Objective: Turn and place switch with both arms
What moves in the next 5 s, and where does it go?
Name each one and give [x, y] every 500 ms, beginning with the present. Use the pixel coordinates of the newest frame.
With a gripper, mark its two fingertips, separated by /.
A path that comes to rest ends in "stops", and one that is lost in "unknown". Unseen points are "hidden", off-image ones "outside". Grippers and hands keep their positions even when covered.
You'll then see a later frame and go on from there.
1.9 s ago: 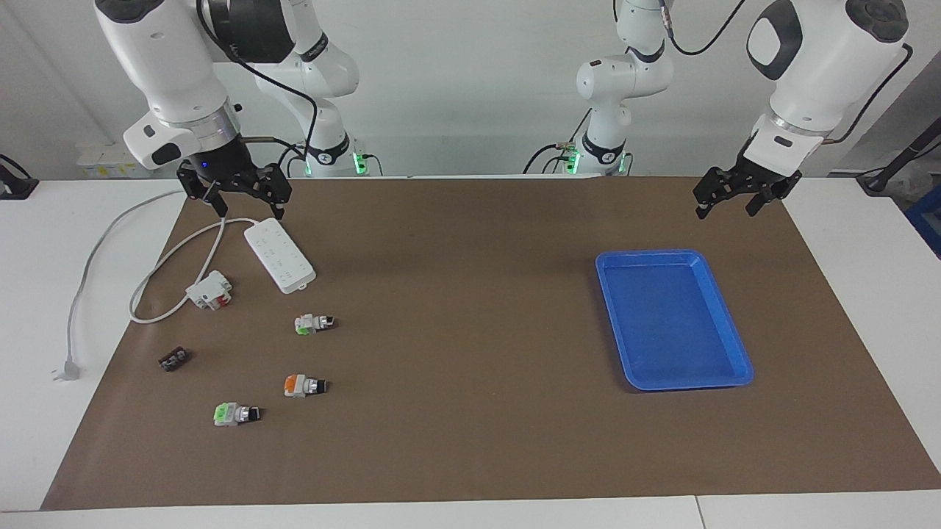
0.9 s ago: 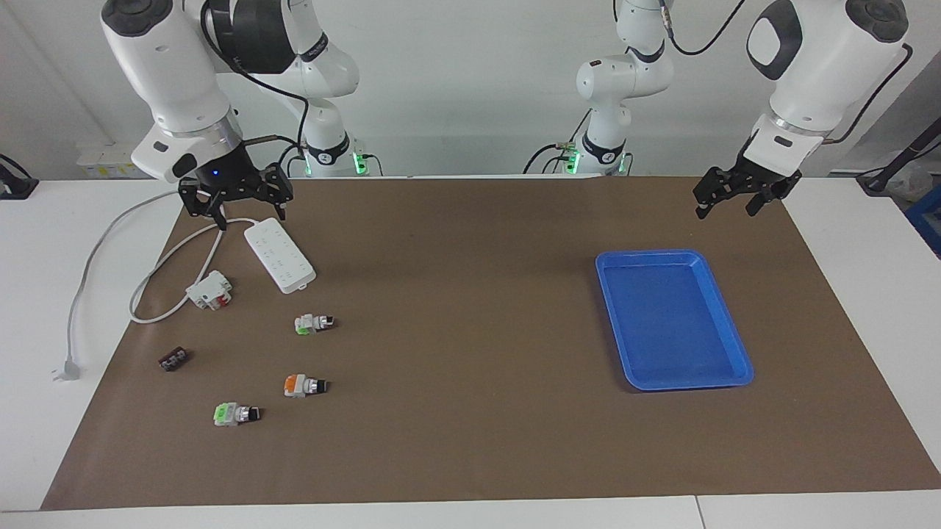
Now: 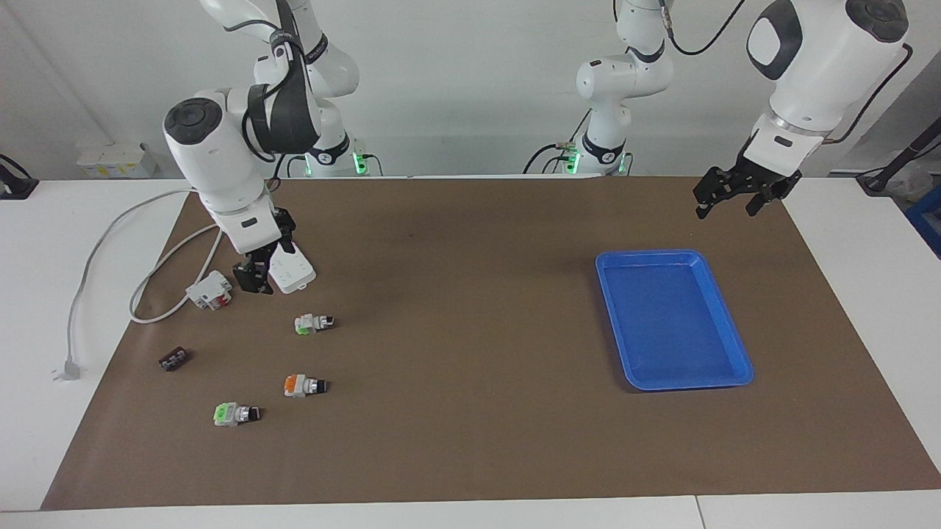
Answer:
grey switch with black knob: [313, 323] [313, 323] [313, 323] [313, 323] [314, 321] [339, 310] [393, 284] [428, 247] [449, 217] [456, 208] [459, 204]
robot's left gripper: [702, 215]/[749, 212] [702, 215]/[749, 212] [701, 213]/[748, 210] [701, 212]/[748, 209] [693, 214]/[739, 211] [659, 218]/[697, 221] [584, 215]/[616, 227] [527, 215]/[555, 232] [511, 207]/[532, 230] [489, 193]/[507, 215] [482, 184]/[498, 205]
robot's right gripper: [269, 292]/[289, 254] [288, 322]/[290, 286] [300, 338]/[297, 307] [306, 340]/[303, 311] [308, 334]/[306, 322] [325, 328]/[324, 316] [390, 298]/[389, 286] [422, 265]/[420, 253] [442, 233]/[440, 221] [452, 225]/[451, 214] [452, 225]/[450, 213]

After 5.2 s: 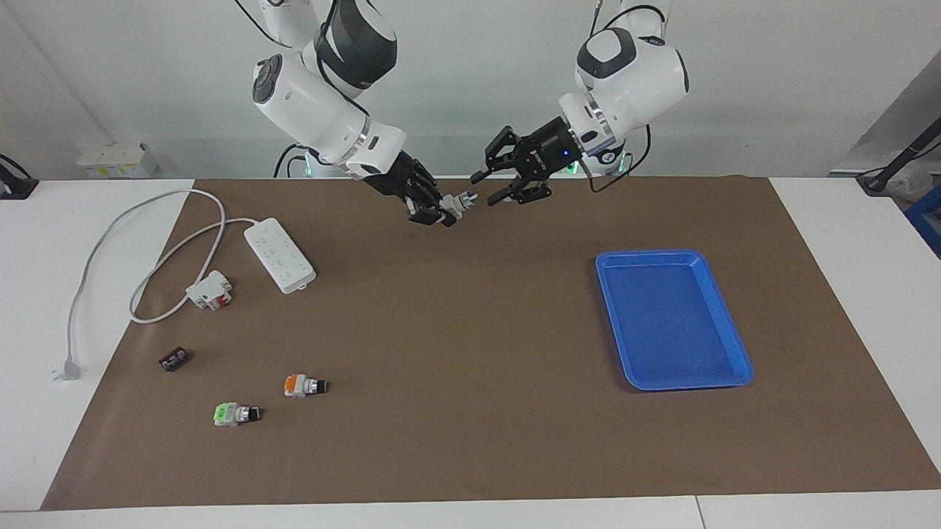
robot's left gripper: [472, 182]/[488, 202] [468, 182]/[480, 198] [463, 182]/[476, 198] [463, 186]/[471, 197] [463, 188]/[469, 195] [465, 191]/[468, 194] [465, 192]/[467, 193] [464, 194]/[465, 193] stops

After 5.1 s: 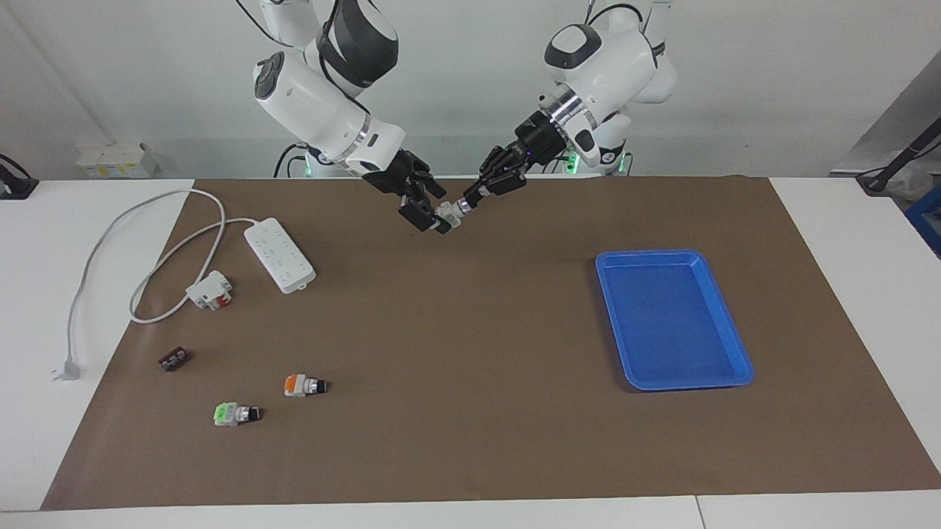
grey switch with black knob: [456, 210] [468, 227] [497, 243] [554, 251] [617, 258] [680, 265] [654, 287] [638, 294] stops
robot's left gripper: [468, 201]/[467, 199] [476, 210]/[475, 208] [508, 229]/[508, 228] [554, 237]/[557, 236] [657, 245]/[661, 244] [690, 253]/[693, 252] [683, 257]/[703, 254] [690, 246]/[717, 243] [705, 193]/[741, 191] [705, 185]/[755, 182] [688, 186]/[738, 184]
robot's right gripper: [447, 229]/[443, 197] [447, 229]/[443, 196] [436, 231]/[433, 197] [396, 246]/[406, 209] [357, 255]/[390, 219] [304, 260]/[358, 237] [269, 261]/[326, 251] [241, 227]/[294, 226] [227, 209]/[280, 211] [221, 199]/[272, 202] [230, 196]/[282, 198]

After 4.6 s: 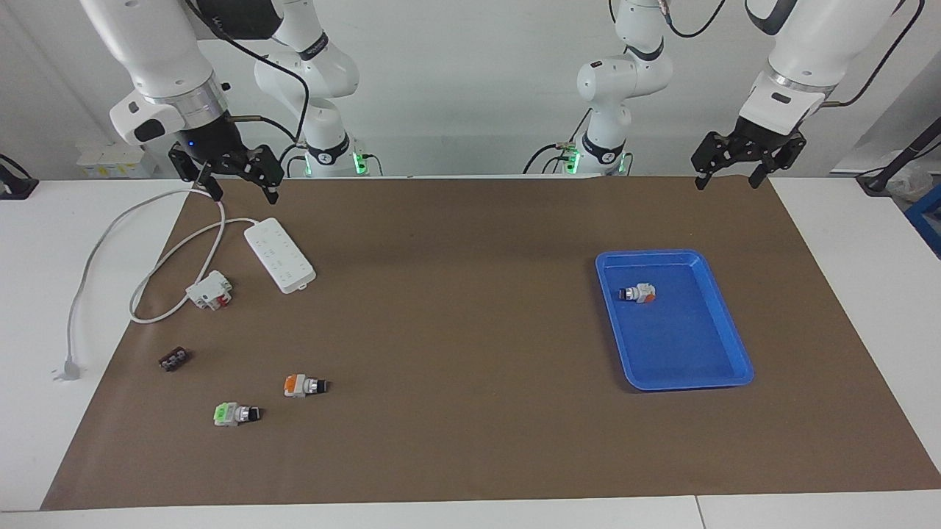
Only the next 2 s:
robot's left gripper: [701, 186]/[752, 184] [690, 187]/[740, 185] [695, 188]/[745, 186] [704, 191]/[750, 188] [699, 204]/[743, 201]

